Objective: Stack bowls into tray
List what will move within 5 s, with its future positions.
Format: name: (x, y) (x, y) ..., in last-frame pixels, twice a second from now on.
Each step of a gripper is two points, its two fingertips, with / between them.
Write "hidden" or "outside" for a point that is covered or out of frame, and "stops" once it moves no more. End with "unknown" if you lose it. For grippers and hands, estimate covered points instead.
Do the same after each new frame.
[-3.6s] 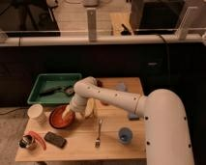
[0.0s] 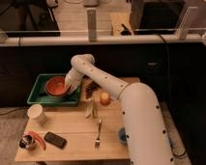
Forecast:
red and black bowl: (58, 87) (58, 87) (58, 87) (57, 87) (58, 89) (58, 91) (56, 92) stops
robot's right gripper: (66, 91)/(65, 90) (66, 91)/(64, 90) (67, 91)/(63, 90) (70, 92)/(61, 89) (74, 93)/(55, 87) (73, 93)/(54, 88) (73, 93)/(54, 88) (72, 93)/(57, 85) stops

